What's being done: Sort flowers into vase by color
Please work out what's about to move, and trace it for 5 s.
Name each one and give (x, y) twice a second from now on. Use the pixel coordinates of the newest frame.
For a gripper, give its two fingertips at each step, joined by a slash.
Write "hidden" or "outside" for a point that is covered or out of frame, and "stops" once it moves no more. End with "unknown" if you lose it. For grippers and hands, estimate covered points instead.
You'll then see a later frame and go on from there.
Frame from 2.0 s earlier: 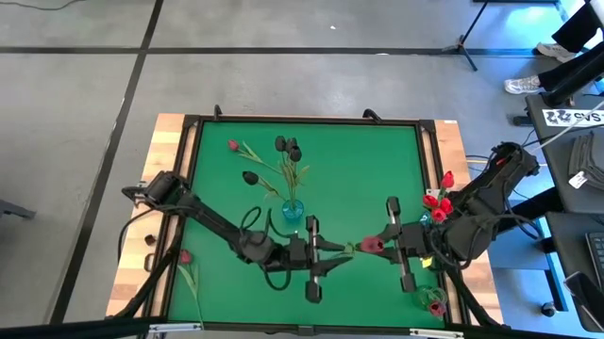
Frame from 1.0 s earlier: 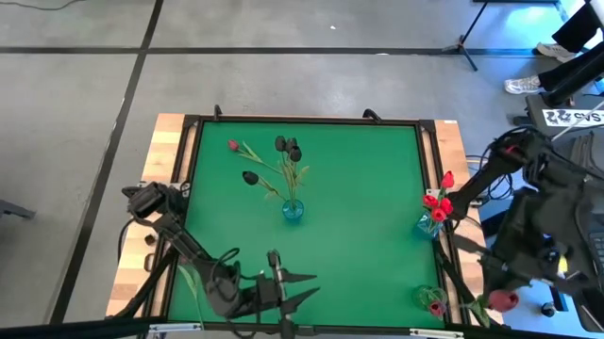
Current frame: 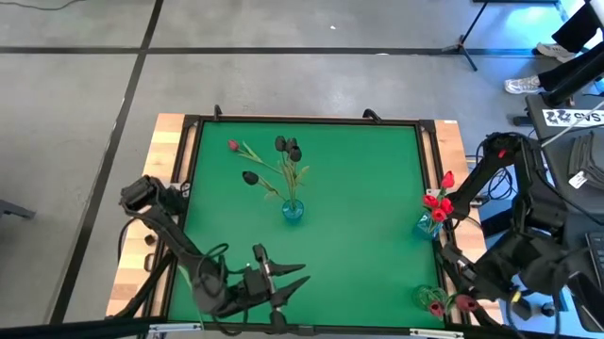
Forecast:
pink tulip: (454, 302) (444, 291) (440, 287) stops
pink tulip: (252, 156) (252, 156) (252, 156) (252, 156) (252, 156) (252, 156) (252, 156) (252, 156) (253, 159) (242, 158) (227, 157)
robot's left gripper: (306, 266)/(309, 275) (295, 241)/(297, 249) (244, 224)/(250, 227) (227, 208)/(234, 208) (221, 201)/(227, 198) (239, 161)/(242, 157) (233, 156)/(236, 151) (239, 153)/(243, 148) (235, 155)/(238, 152) (237, 136)/(237, 136) (230, 139)/(231, 139)
robot's right gripper: (457, 304)/(455, 302) (449, 292)/(447, 289) (466, 290)/(455, 272) (471, 266)/(461, 250) (467, 266)/(457, 250) (455, 252)/(447, 236) (448, 257)/(440, 240) (446, 260)/(438, 242) (447, 261)/(439, 243) (451, 256)/(444, 239) (449, 218)/(442, 200)

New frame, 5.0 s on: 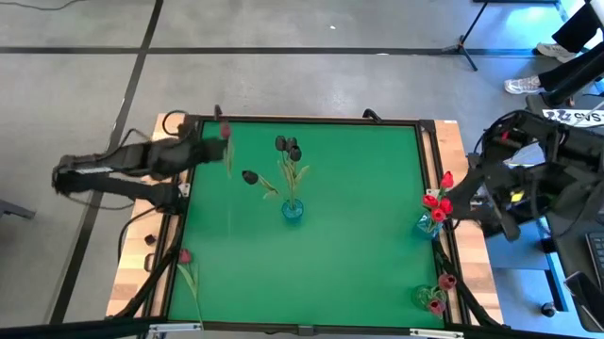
pink tulip: (227, 157) (226, 212) (234, 247) (261, 280) (309, 278) (344, 277) (379, 277) (422, 288) (476, 316) (480, 310) (470, 305)
robot's left gripper: (230, 139)/(231, 139) (234, 203)/(234, 203) (241, 246)/(241, 246) (271, 278)/(271, 279) (314, 276)/(314, 276) (336, 268)/(336, 269) (339, 257)/(339, 262) (285, 296)/(283, 309) (281, 281)/(282, 293) (296, 258)/(298, 270) (298, 253)/(300, 264)
robot's right gripper: (449, 218)/(442, 200) (451, 216)/(443, 196) (433, 223)/(430, 198) (376, 258)/(373, 230) (340, 271)/(339, 242) (329, 280)/(326, 256) (329, 267)/(329, 266) (454, 288)/(453, 286) (490, 314)/(489, 314) (482, 322)/(482, 322) (463, 314)/(462, 313)

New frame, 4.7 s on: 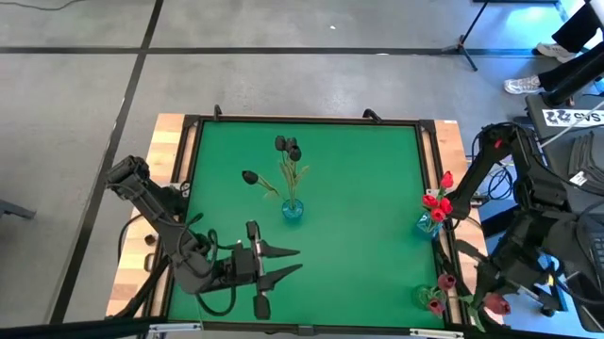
pink tulip: (477, 304) (465, 306) (453, 308) (444, 309) stops
pink tulip: (192, 282) (192, 282) (192, 282) (192, 282) (192, 282) (192, 282) (194, 281) (211, 280) (274, 272) (320, 250) (333, 249)
robot's left gripper: (299, 253)/(301, 265) (298, 252)/(300, 263) (278, 261)/(281, 272) (251, 284)/(255, 288) (200, 293)/(207, 293) (186, 283)/(193, 282) (197, 274)/(203, 274) (202, 283)/(202, 283) (276, 272)/(276, 272) (333, 252)/(333, 252) (343, 250)/(343, 251)
robot's right gripper: (476, 309)/(476, 309) (456, 315)/(453, 313) (484, 306)/(466, 293) (487, 264)/(469, 252) (470, 259)/(456, 245) (467, 281)/(453, 266) (466, 286)/(452, 271) (466, 275)/(453, 260) (434, 236)/(427, 214) (374, 254)/(368, 227) (339, 260)/(335, 242)

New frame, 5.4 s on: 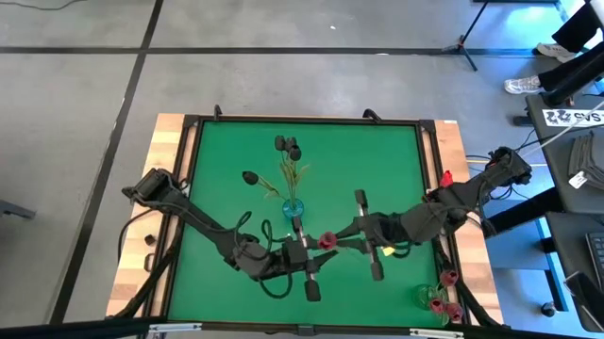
pink tulip: (332, 243) (418, 235) (471, 245) (480, 271) (491, 299) (484, 311) (467, 310) (454, 300) (447, 293) stops
robot's left gripper: (341, 245)/(342, 249) (310, 286)/(311, 295) (301, 301)/(302, 310) (310, 293)/(311, 302) (310, 296)/(311, 304) (311, 296)/(311, 305) (311, 296)/(311, 305) (339, 274)/(339, 282) (329, 228)/(328, 235) (307, 188)/(306, 195) (257, 171)/(256, 178)
robot's right gripper: (330, 244)/(330, 242) (421, 235)/(420, 234) (520, 219)/(518, 219) (480, 268)/(479, 268) (503, 305)/(503, 305) (493, 316)/(492, 316) (473, 314)/(464, 309) (477, 290)/(456, 276) (455, 258)/(440, 240) (431, 199)/(424, 181) (414, 175)/(413, 156)

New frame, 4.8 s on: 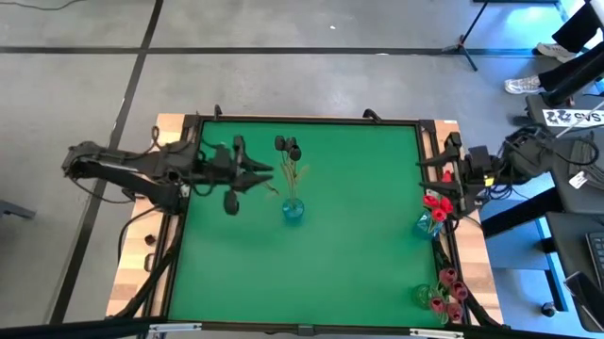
blue vase with red tulips: (435, 209) (434, 210) (433, 211) (432, 211) (432, 211) (433, 212) (435, 215) (444, 220) stops
robot's left gripper: (275, 171)/(274, 178) (235, 171)/(235, 177) (232, 183)/(232, 188) (237, 189)/(236, 194) (238, 188)/(237, 193) (238, 187)/(237, 192) (238, 196)/(236, 201) stops
robot's right gripper: (419, 185)/(416, 167) (396, 172)/(396, 154) (388, 156)/(388, 145) (379, 132)/(379, 132) (371, 160)/(371, 160) (374, 173)/(374, 173) (376, 191)/(376, 191) (378, 199)/(378, 199) stops

